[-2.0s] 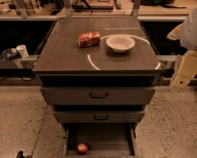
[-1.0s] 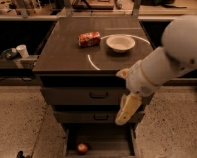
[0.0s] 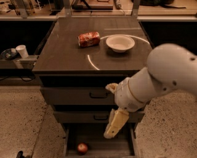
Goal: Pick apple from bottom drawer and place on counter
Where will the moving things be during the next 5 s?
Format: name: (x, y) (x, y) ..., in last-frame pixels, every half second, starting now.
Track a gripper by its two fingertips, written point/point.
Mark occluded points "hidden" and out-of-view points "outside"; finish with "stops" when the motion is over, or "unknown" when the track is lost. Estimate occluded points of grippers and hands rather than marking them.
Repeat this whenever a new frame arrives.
robot gripper: (106, 87)/(107, 137) (103, 101)/(101, 149) (106, 100)/(100, 146) (94, 110)/(94, 152) (82, 121)/(87, 157) (80, 126)/(84, 157) (78, 127)/(84, 157) (73, 124)/(80, 157) (71, 131)/(82, 157) (71, 137)/(83, 157) (75, 138)/(83, 157)

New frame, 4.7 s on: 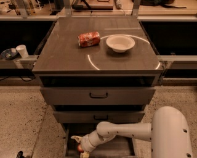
robot gripper: (71, 137)/(83, 157) (77, 138)/(83, 157) (81, 137)/(83, 157) (83, 135)/(82, 157) (84, 134)/(82, 157) (85, 133)/(82, 157) (84, 131)/(80, 155) (83, 130)/(80, 152) (84, 131)/(80, 152) (84, 133)/(81, 153) (83, 134)/(81, 154)

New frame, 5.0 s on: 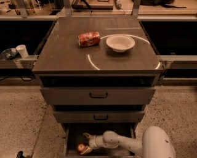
red apple: (83, 148) (83, 146) (84, 145) (84, 144) (82, 147) (81, 149) (80, 149) (81, 148) (81, 140) (80, 134) (76, 128)
robot gripper: (83, 134)/(81, 154) (82, 137)/(80, 152) (81, 138)/(80, 152) (81, 138)/(81, 152) (78, 139)/(81, 155) (75, 141)/(82, 157) (74, 141)/(82, 157) (74, 140)/(81, 157) (73, 131)/(78, 152) (72, 124)/(77, 147) (68, 118)/(72, 141)

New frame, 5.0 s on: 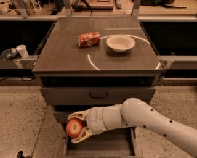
red apple: (76, 128) (68, 120) (65, 109) (66, 98) (67, 87) (62, 73) (58, 67) (54, 61) (52, 58) (51, 54) (51, 52)
robot gripper: (68, 118)/(72, 141) (59, 109)/(64, 134) (58, 99)/(61, 123) (60, 88)/(61, 111) (62, 77)/(61, 99) (58, 63)/(56, 84) (54, 59)/(52, 79) (51, 53)/(47, 72) (51, 50)/(46, 67) (50, 47)/(44, 63) (53, 42)/(44, 63)

